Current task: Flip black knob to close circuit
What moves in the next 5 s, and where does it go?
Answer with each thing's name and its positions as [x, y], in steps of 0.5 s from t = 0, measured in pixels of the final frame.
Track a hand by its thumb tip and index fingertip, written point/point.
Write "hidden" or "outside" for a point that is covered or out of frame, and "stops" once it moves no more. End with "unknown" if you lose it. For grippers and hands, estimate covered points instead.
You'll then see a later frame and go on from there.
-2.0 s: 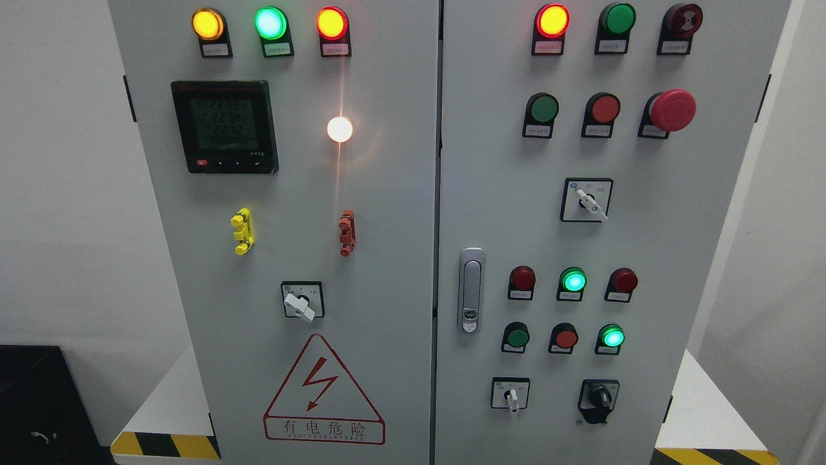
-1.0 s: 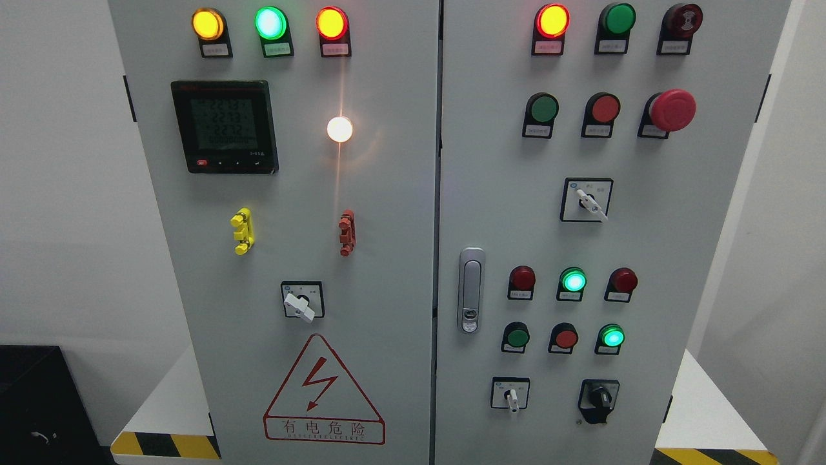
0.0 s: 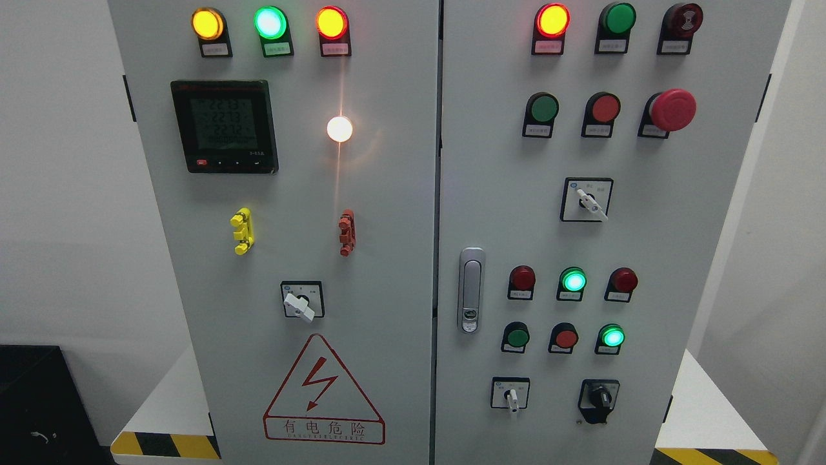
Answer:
robot hand: outside outside outside outside outside outside [575, 447]/[624, 452] [573, 431]/[622, 447] [572, 417]/[622, 443] [579, 412]/[627, 442] [583, 411]/[631, 442]

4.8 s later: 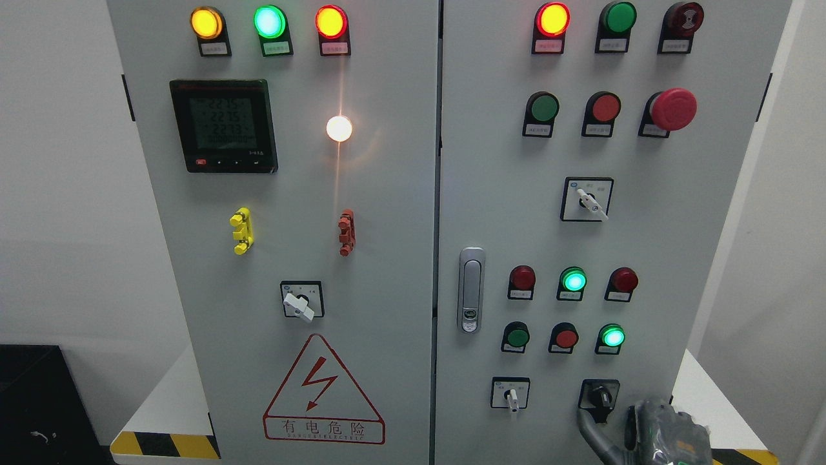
robot hand: [582, 411]/[630, 442] [585, 411]/[634, 442] [587, 411]/[637, 442] [588, 409]/[639, 442] [591, 409]/[642, 442] [597, 412]/[648, 442] [604, 415]/[654, 442] [607, 416]/[657, 442] [604, 413]/[654, 441] [595, 408]/[644, 440] [593, 412]/[641, 446]

